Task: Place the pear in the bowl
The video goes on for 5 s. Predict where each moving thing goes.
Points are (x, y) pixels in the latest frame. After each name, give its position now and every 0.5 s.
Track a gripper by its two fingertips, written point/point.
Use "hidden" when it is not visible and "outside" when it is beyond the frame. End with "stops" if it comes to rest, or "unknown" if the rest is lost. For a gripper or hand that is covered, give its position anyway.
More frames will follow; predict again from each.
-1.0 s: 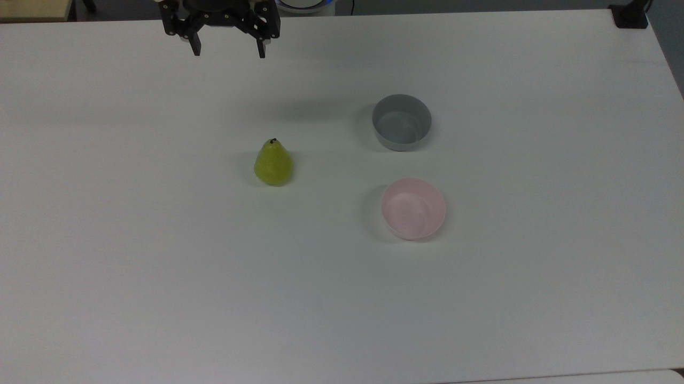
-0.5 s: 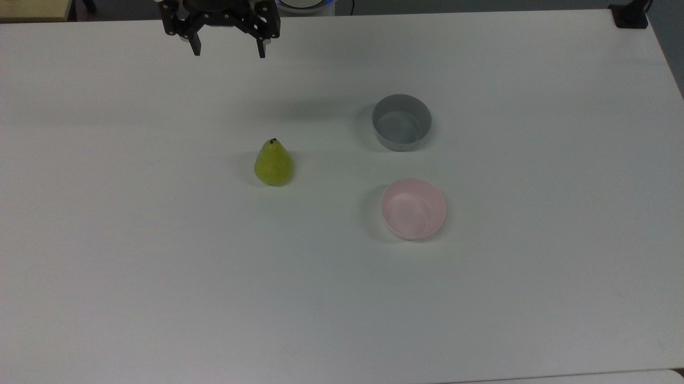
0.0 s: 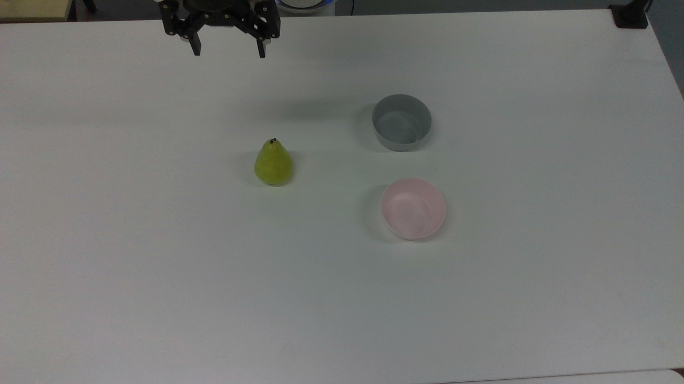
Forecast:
green pear: (274, 163) (274, 163) (274, 163) (274, 163) (274, 163) (275, 162) (265, 146) (255, 124) (304, 132) (391, 173) (411, 187)
gripper: (202, 51)/(260, 53) (212, 59)/(268, 60) (233, 102)/(285, 100) (253, 138)/(300, 135) (254, 156)/(300, 153) (258, 158)/(290, 155) (254, 154)/(287, 151) (235, 117)/(273, 116) (283, 129)/(321, 126) (379, 173)/(416, 173) (395, 184)/(431, 184)

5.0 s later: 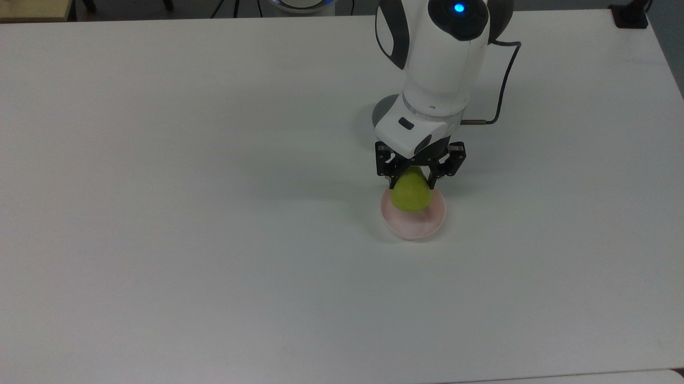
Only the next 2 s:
green pear: (411, 188) (407, 197) (410, 205) stops
gripper: (395, 184)/(430, 185) (392, 192)/(426, 193) (387, 193)/(435, 194) (363, 170)/(415, 174) (276, 98)/(332, 102)

